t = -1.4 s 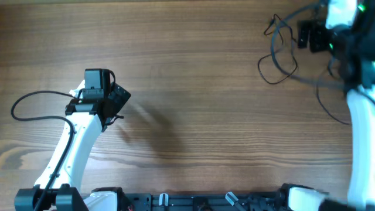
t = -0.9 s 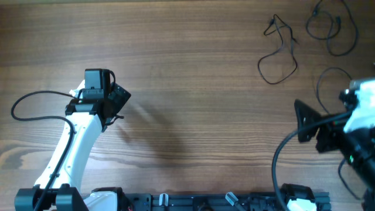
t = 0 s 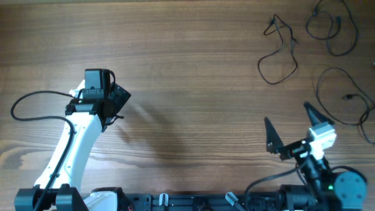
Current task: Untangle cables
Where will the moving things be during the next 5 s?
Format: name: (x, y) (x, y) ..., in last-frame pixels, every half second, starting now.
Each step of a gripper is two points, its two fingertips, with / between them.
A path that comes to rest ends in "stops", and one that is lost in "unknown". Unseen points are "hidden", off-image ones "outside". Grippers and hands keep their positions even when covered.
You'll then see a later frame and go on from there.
robot's left gripper: (103, 118)/(121, 95) (103, 118)/(121, 95) (103, 118)/(121, 95) (103, 118)/(121, 95) (103, 118)/(121, 95) (79, 107)/(96, 84) (66, 129)/(80, 112) (81, 170)/(98, 148) (81, 124)/(110, 117) (105, 111)/(134, 112) (105, 110)/(136, 114)
robot's right gripper: (266, 116)/(303, 102) (258, 112)/(289, 104) (262, 110)/(295, 105) (266, 109)/(299, 105) stops

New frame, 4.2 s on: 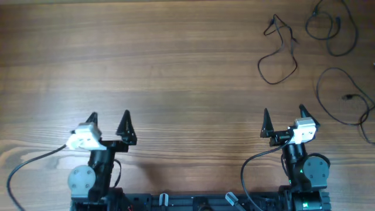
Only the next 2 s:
robot's left gripper: (97, 111)/(127, 110) (104, 111)/(135, 113) stops

